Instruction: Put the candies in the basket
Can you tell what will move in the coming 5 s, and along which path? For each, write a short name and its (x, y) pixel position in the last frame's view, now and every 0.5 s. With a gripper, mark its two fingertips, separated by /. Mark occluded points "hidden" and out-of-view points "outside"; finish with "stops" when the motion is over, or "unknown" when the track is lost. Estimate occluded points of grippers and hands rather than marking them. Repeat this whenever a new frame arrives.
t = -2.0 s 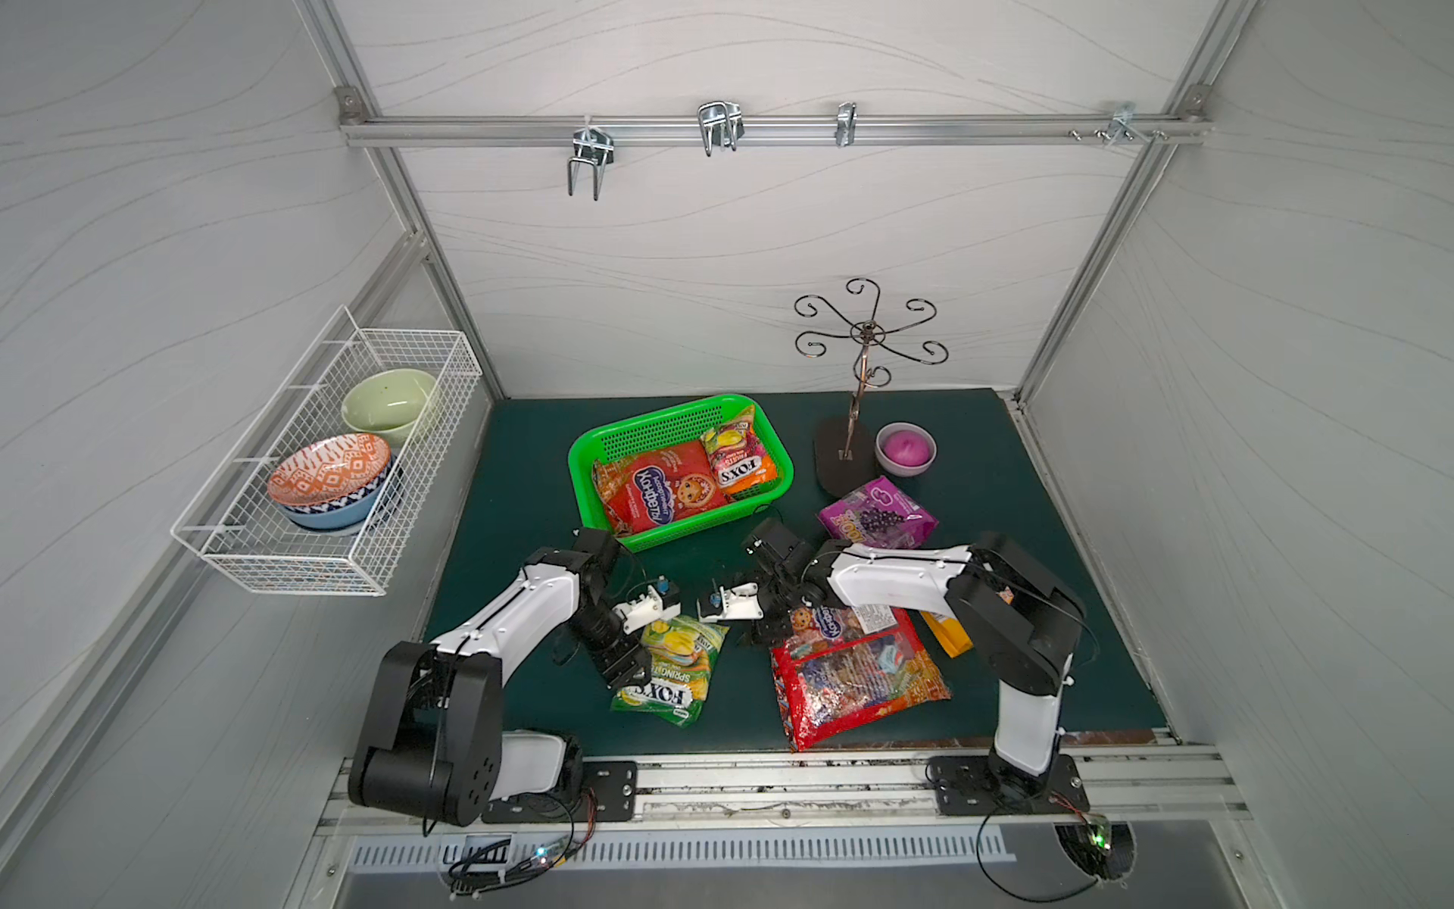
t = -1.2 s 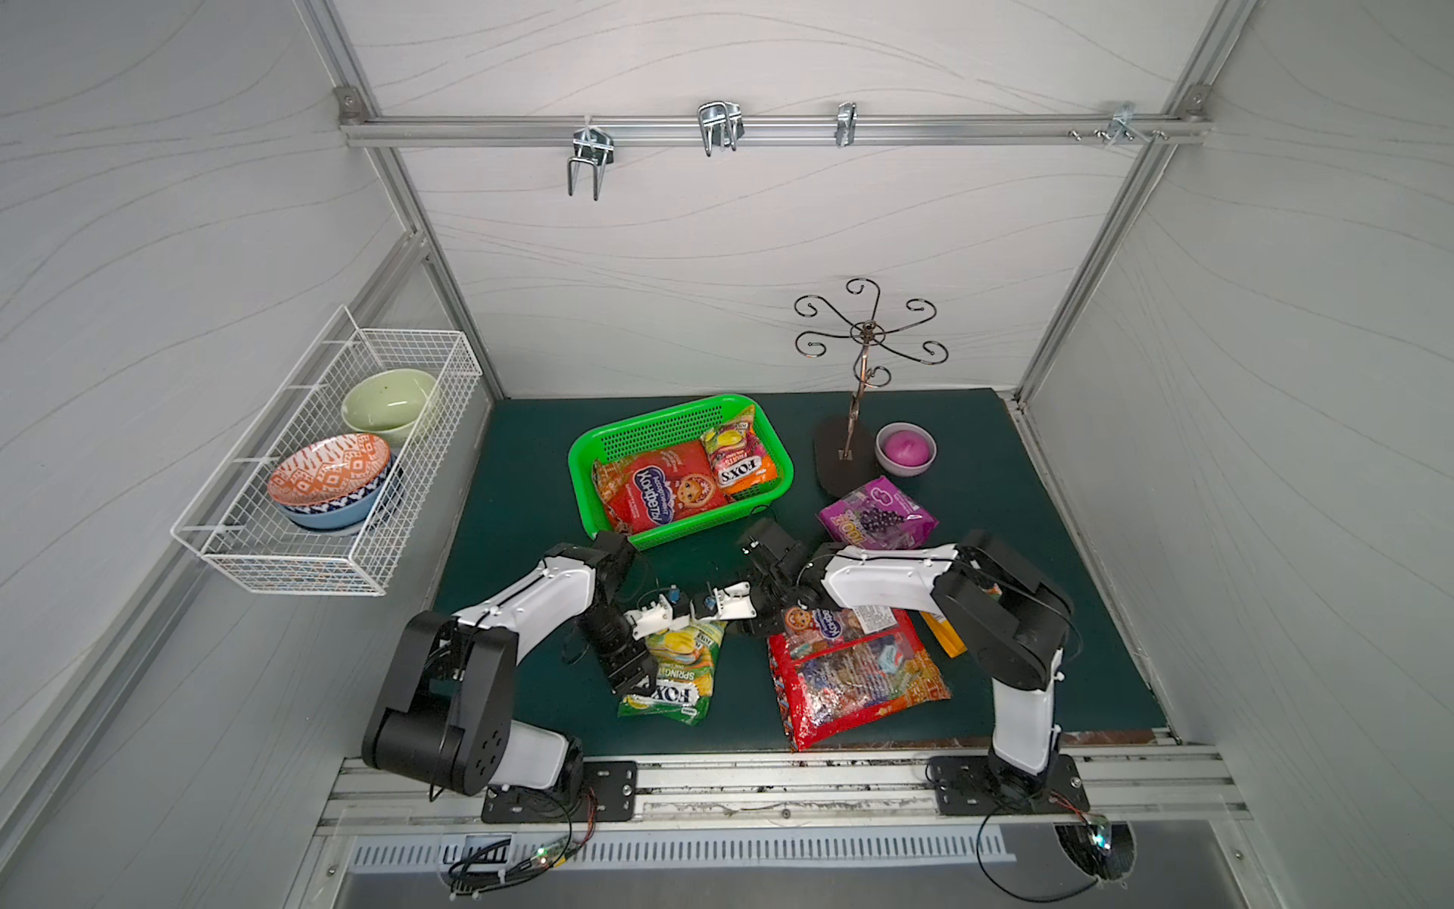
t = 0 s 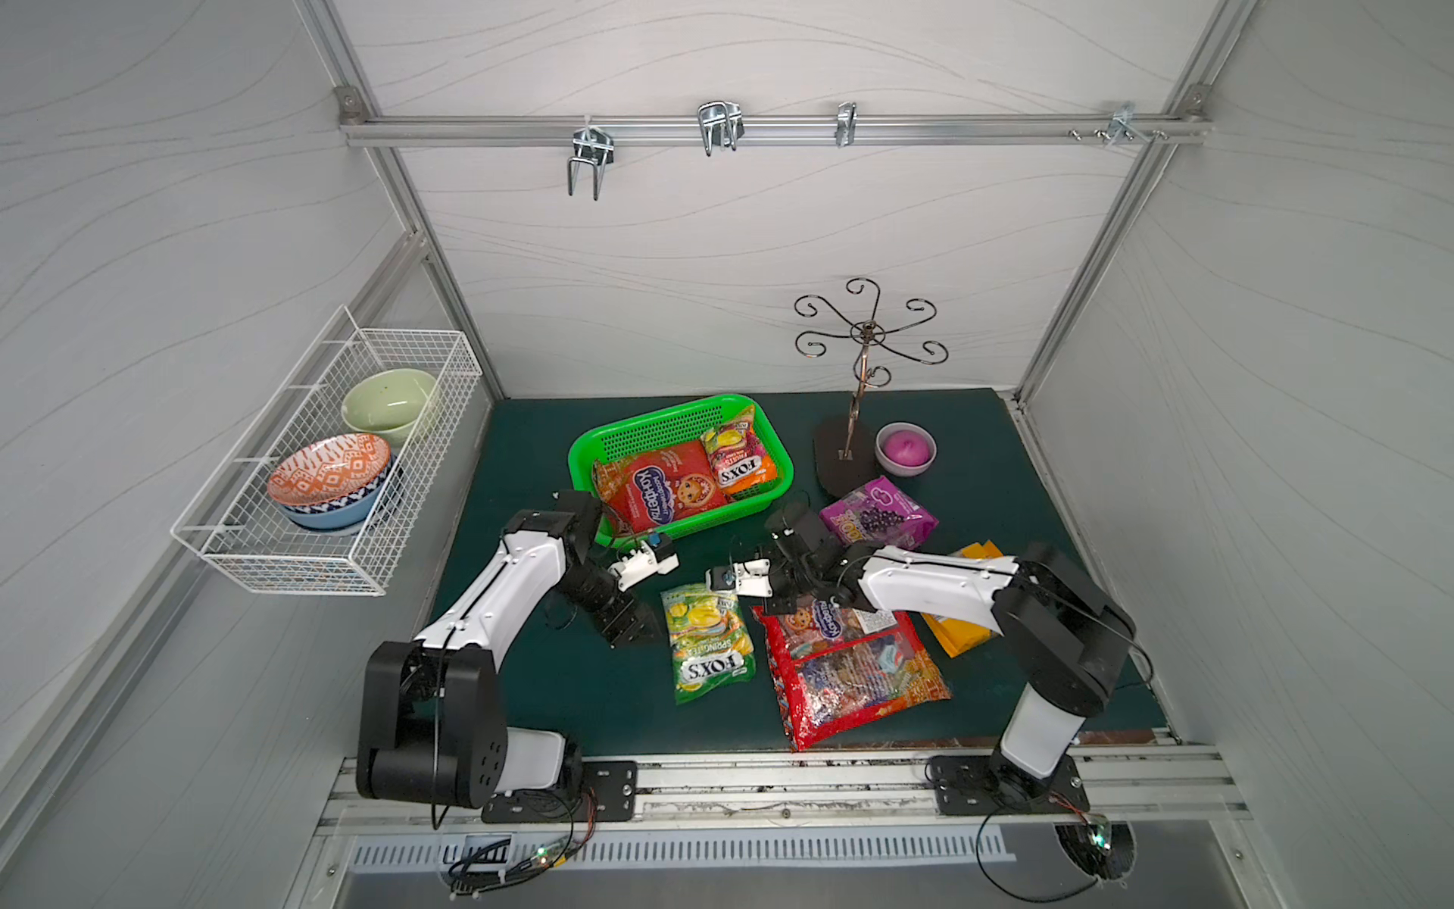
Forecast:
yellow-green candy bag: (706, 639) (733, 592) (759, 545) (732, 573) (717, 598) (713, 598) (711, 598) (702, 516) (705, 467) (710, 435) (713, 421)
robot's left gripper: (643, 610)/(658, 638) (654, 565)/(674, 585) (656, 549)/(677, 567) (685, 530)/(697, 552) (707, 570)/(708, 594) (710, 585)/(710, 590) (706, 588)/(706, 591) (688, 508)/(688, 510) (694, 473)/(694, 475) (695, 418)/(695, 419) (694, 412)/(694, 412)
robot's right gripper: (731, 596)/(731, 596) (747, 552)/(747, 552) (762, 513)/(762, 513) (722, 557)/(722, 557) (724, 571)/(724, 571) (721, 571)/(721, 571) (738, 571)/(734, 532) (789, 491)/(815, 464) (784, 477)/(776, 463) (771, 469)/(758, 459) (759, 457)/(740, 445)

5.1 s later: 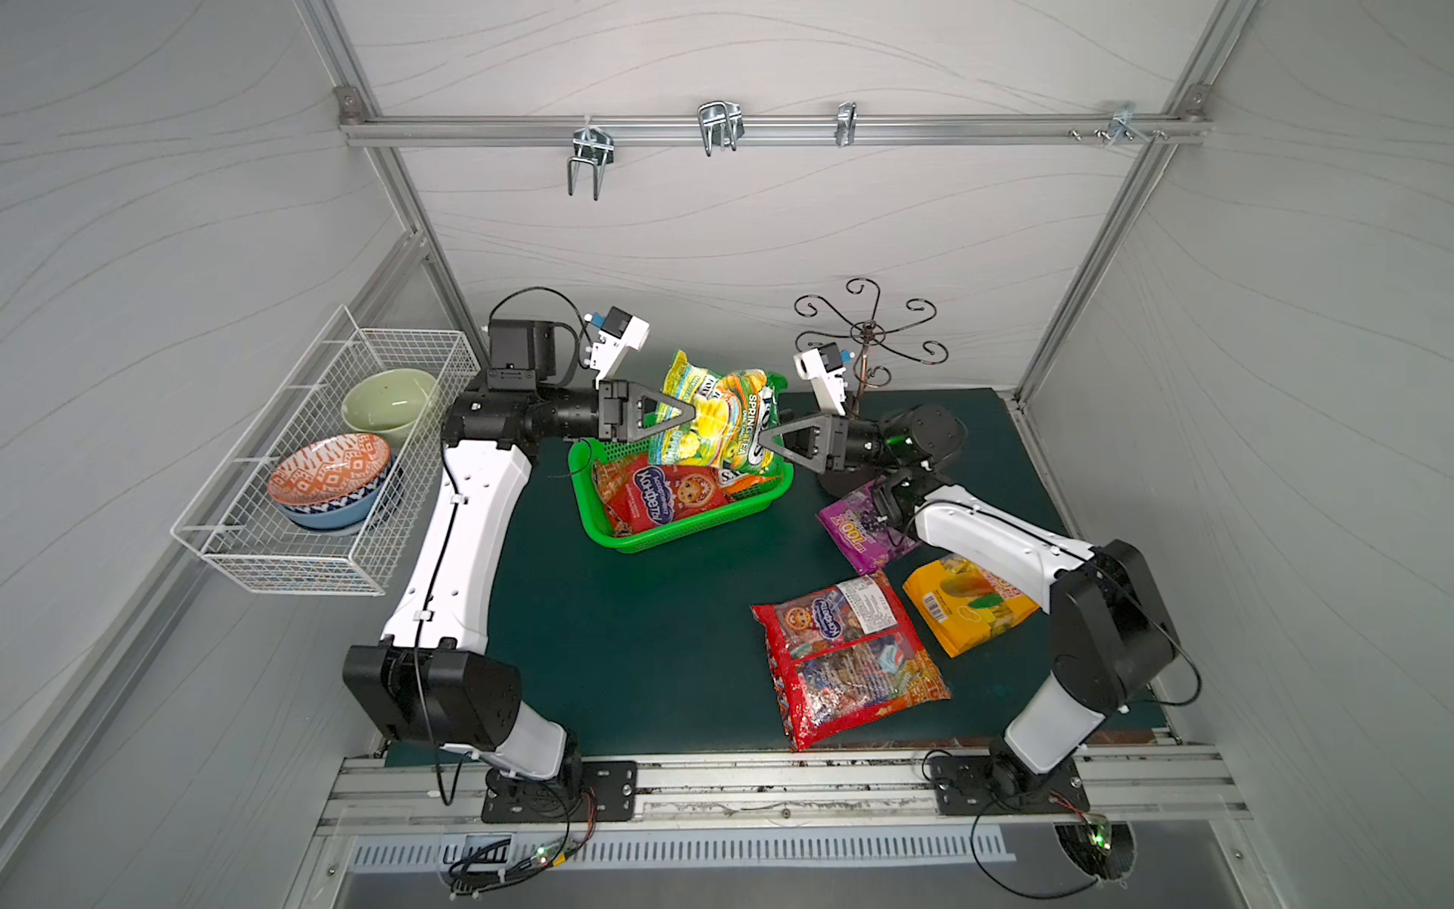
yellow-green candy bag: (713, 418) (716, 423) (717, 424) (729, 440) (742, 458) (737, 451) (734, 441) (733, 447) (732, 454) stops
robot's left gripper: (694, 412)/(694, 413) (697, 417)/(697, 417) (697, 419)/(697, 419) (671, 413)/(675, 410) (616, 440)/(640, 437) (603, 464)/(631, 465) (602, 466)/(630, 468) stops
robot's right gripper: (757, 454)/(737, 443) (744, 445)/(725, 439) (731, 449)/(721, 448) (724, 456)/(723, 457) (741, 473)/(746, 475) (737, 461)/(744, 463) (729, 441)/(737, 443) (735, 449)/(762, 455) (741, 448)/(758, 449) (751, 473)/(759, 474) (760, 475)/(780, 475)

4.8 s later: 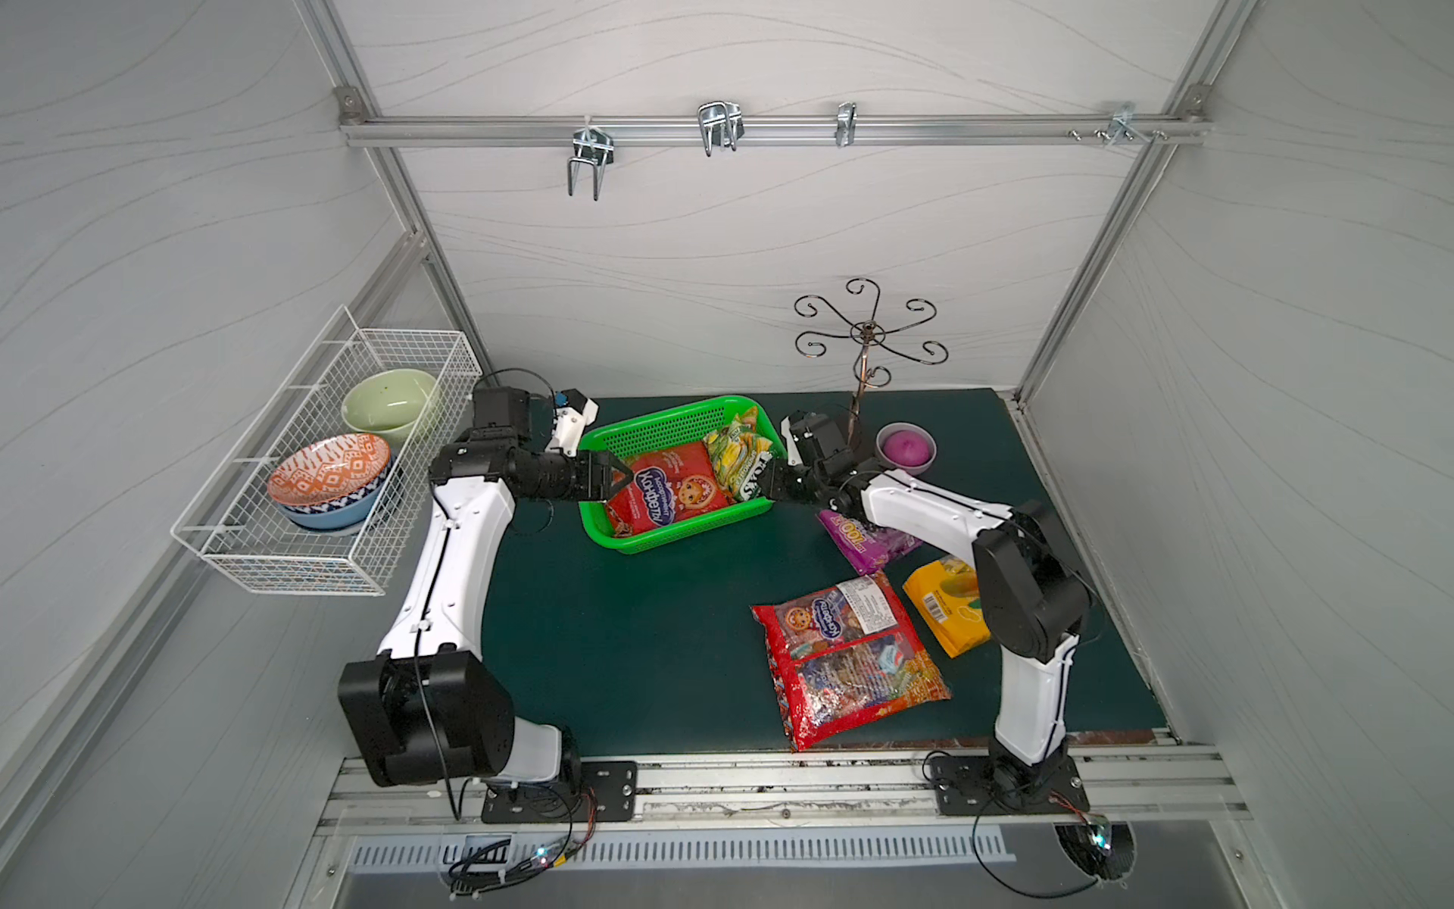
robot's left gripper: (604, 475)/(632, 476) (604, 478)/(632, 479) (605, 479)/(633, 480) (605, 480)/(633, 481) (605, 480)/(633, 481) (630, 469)/(656, 473) (713, 489)/(738, 492) (796, 526)/(822, 524) (820, 519)/(843, 514) (819, 519)/(832, 516) (804, 535)/(818, 533)
robot's right gripper: (754, 484)/(767, 484) (776, 450)/(799, 447) (759, 456)/(773, 452) (769, 479)/(769, 479) (761, 483)/(777, 478) (793, 462)/(840, 447) (892, 485)/(940, 500) (925, 505)/(947, 515) (917, 508)/(926, 511) (885, 525)/(889, 527) (914, 500)/(924, 504)

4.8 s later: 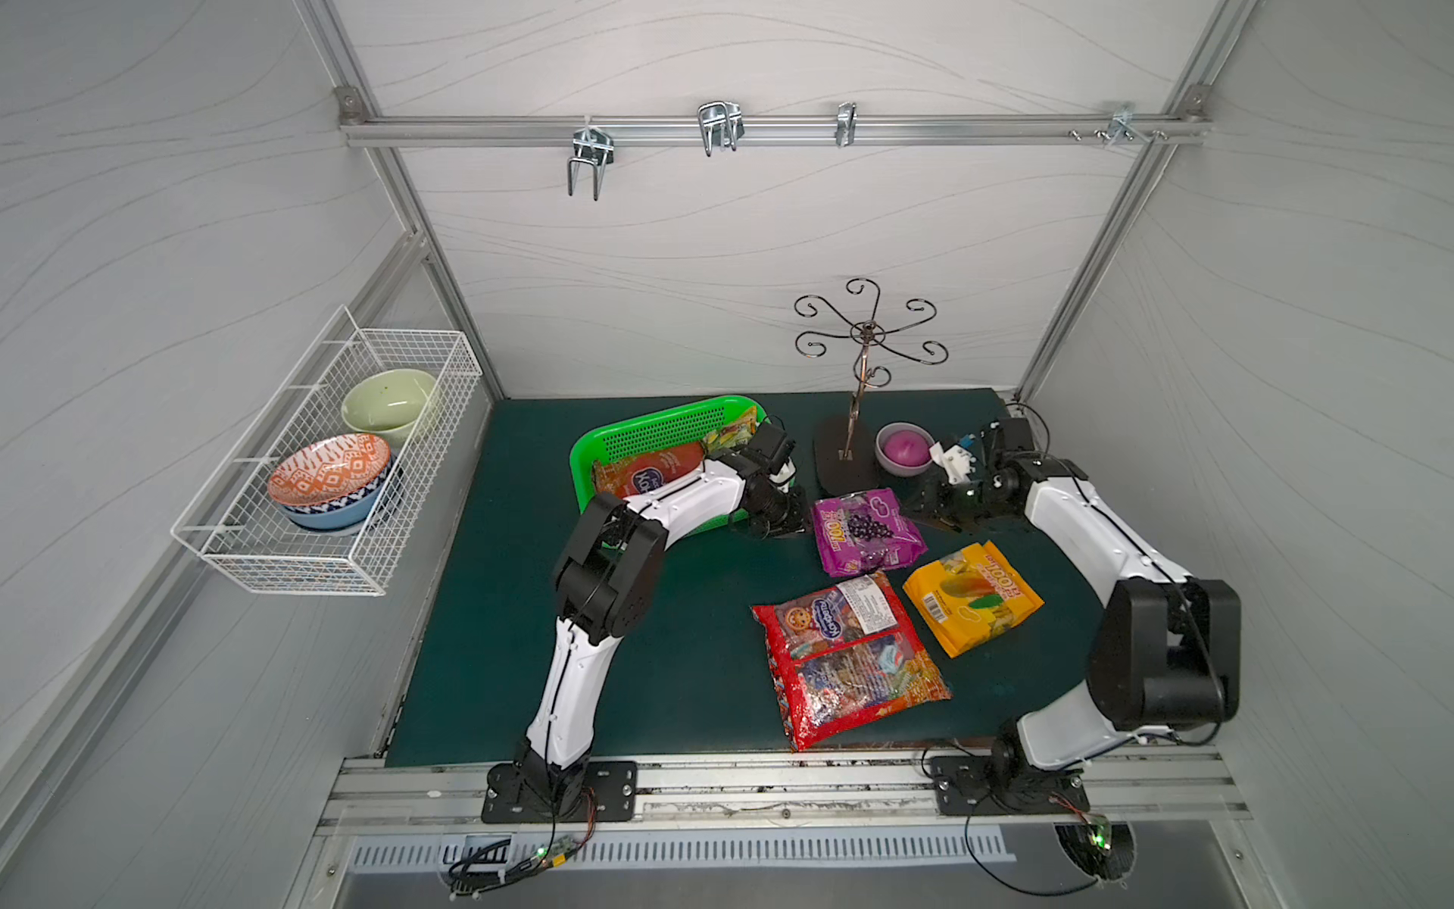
purple candy bag: (868, 532) (869, 532) (871, 532) (872, 532) (870, 532) (869, 532) (868, 532) (867, 532) (855, 535) (834, 541) (834, 541)
red cookie packet: (659, 486) (659, 486) (659, 486) (659, 486) (659, 486) (656, 485) (649, 482) (646, 482) (638, 481) stops
robot's left gripper: (800, 531)/(815, 528) (810, 534)/(824, 531) (822, 535)/(830, 534) (818, 535)/(827, 533) (818, 539)/(825, 537) (820, 539)/(823, 538) (813, 536)/(819, 535) (822, 539)/(826, 538) (808, 537)/(808, 537) (787, 540)/(787, 540) (787, 540)/(787, 540)
robot's right gripper: (895, 511)/(902, 515) (919, 502)/(930, 507) (920, 501)/(933, 507) (922, 501)/(935, 507) (920, 503)/(935, 509) (921, 504)/(935, 510) (920, 505)/(934, 511) (919, 505)/(934, 512) (916, 507)/(934, 515) (873, 524)/(890, 527) (872, 541)/(889, 543)

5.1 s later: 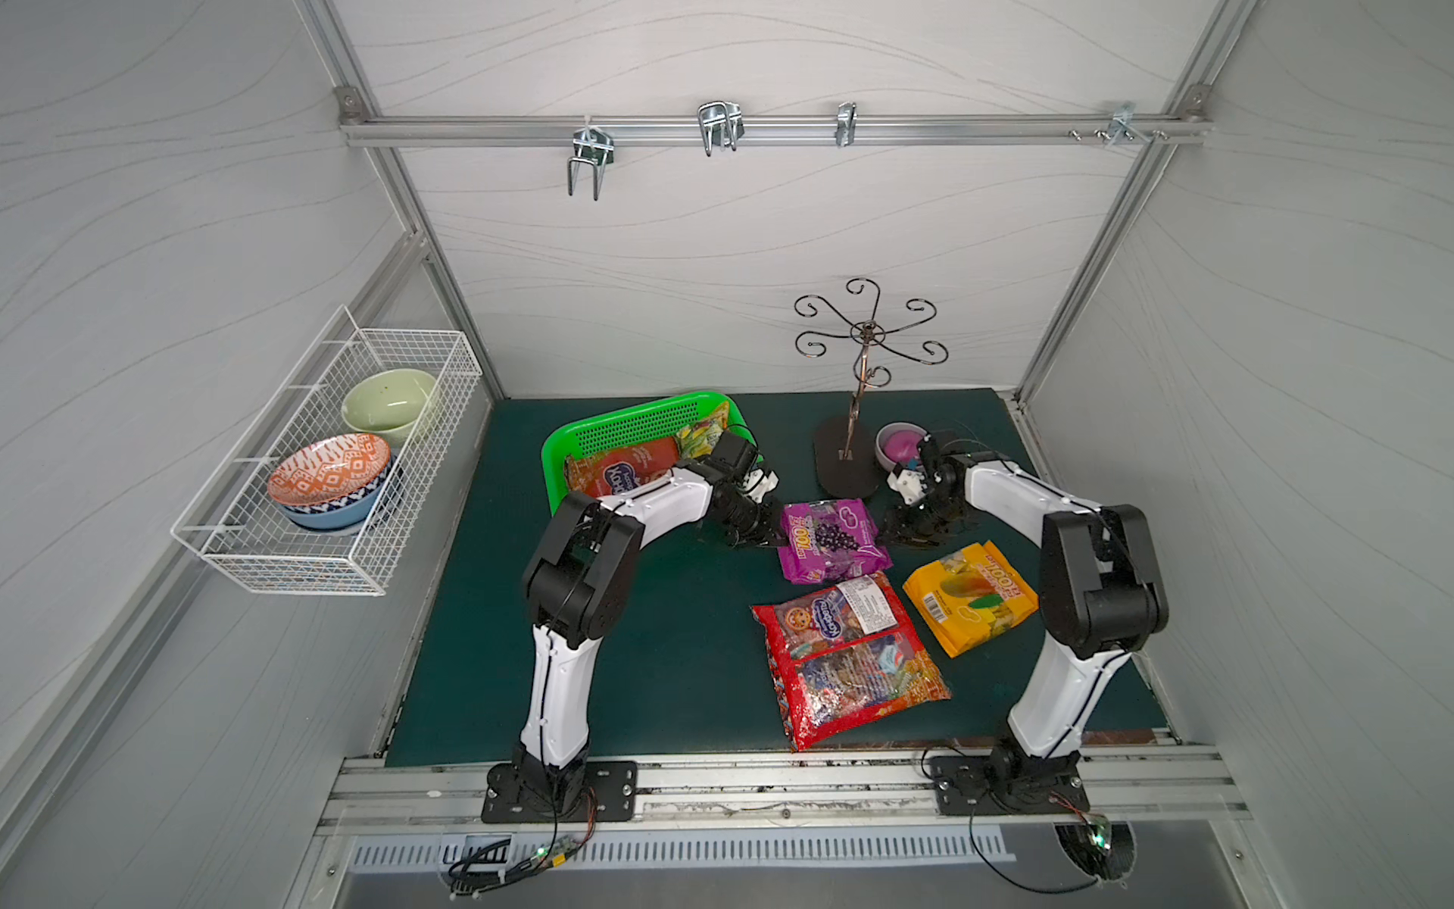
purple candy bag: (834, 541) (832, 541) (827, 541) (821, 531) (786, 507) (720, 480) (675, 469) (654, 458) (652, 441) stops
robot's left gripper: (787, 540)/(787, 540) (786, 540)/(786, 540) (784, 541)/(784, 541) (773, 535)/(773, 535) (730, 508)/(730, 508) (657, 484)/(657, 484) (614, 485)/(614, 485) (597, 474)/(597, 474) (599, 449)/(599, 449) stops
robot's right gripper: (872, 542)/(889, 544) (869, 542)/(881, 543) (866, 541)/(866, 541) (871, 519)/(871, 519) (839, 505)/(839, 505) (777, 465)/(777, 465) (730, 460)/(730, 460) (703, 452)/(703, 452) (701, 433)/(701, 433) stops

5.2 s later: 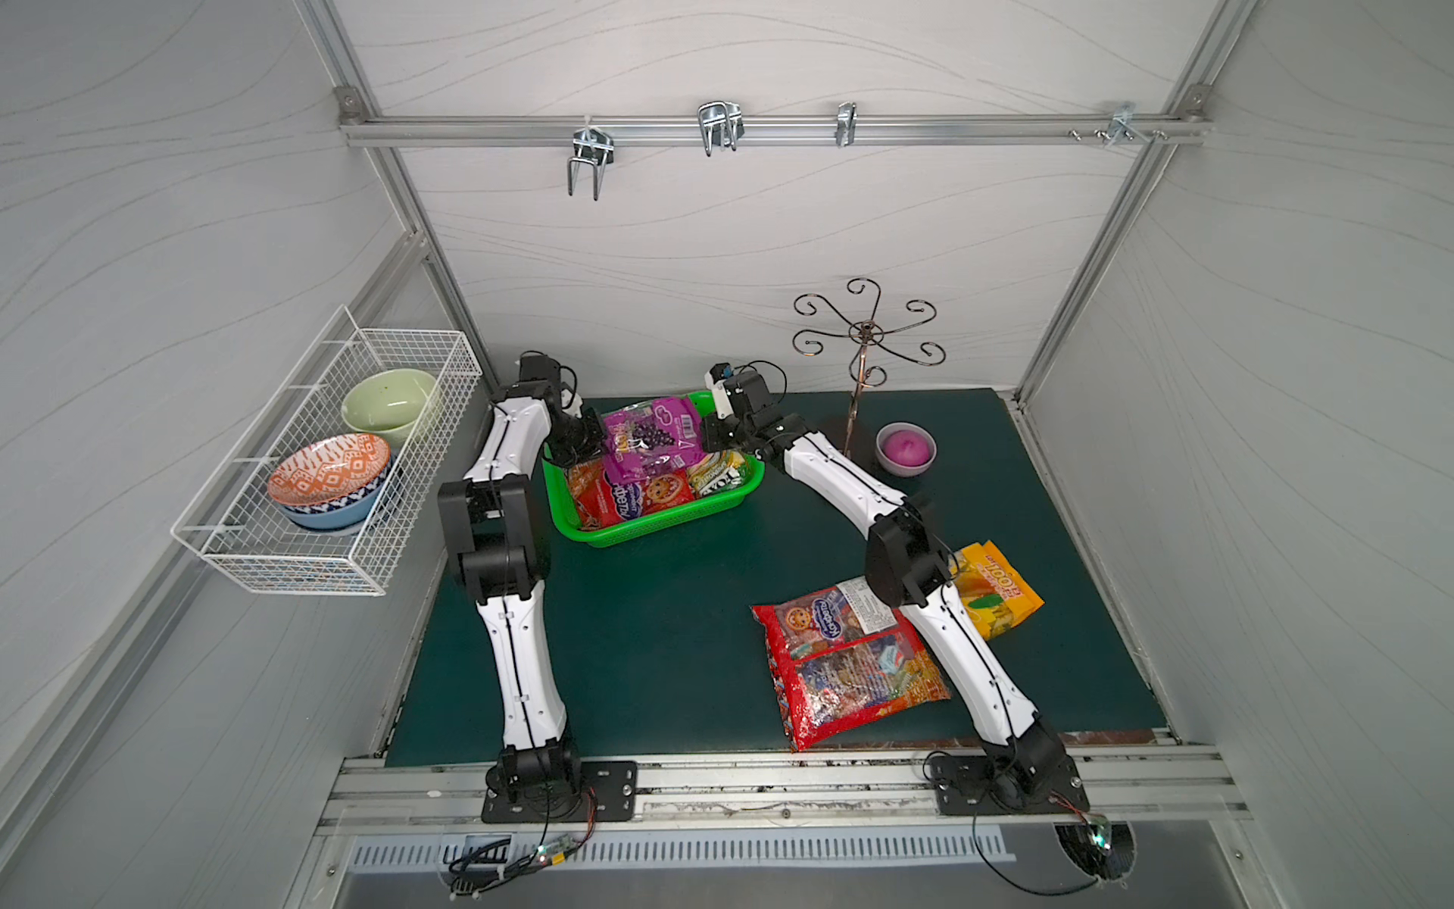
large red candy bag: (850, 659) (850, 659) (850, 659) (850, 659) (850, 659) (850, 659) (850, 659) (810, 667) stops
robot's left gripper: (605, 451)/(605, 451) (604, 448)/(605, 448) (575, 429)/(588, 422) (598, 450)/(613, 442) (672, 498)/(687, 496) (727, 582)/(741, 582) (735, 614)/(751, 614) (729, 601)/(741, 602) (707, 601)/(718, 605) (700, 626)/(711, 630) (698, 620)/(709, 624)
robot's right gripper: (702, 426)/(702, 426) (700, 424)/(704, 423) (714, 407)/(729, 403) (727, 420)/(754, 410) (786, 511)/(815, 500) (847, 589)/(892, 588) (857, 618)/(902, 631) (816, 625)/(850, 631) (836, 611)/(853, 613) (846, 616)/(852, 617) (840, 603)/(840, 603)

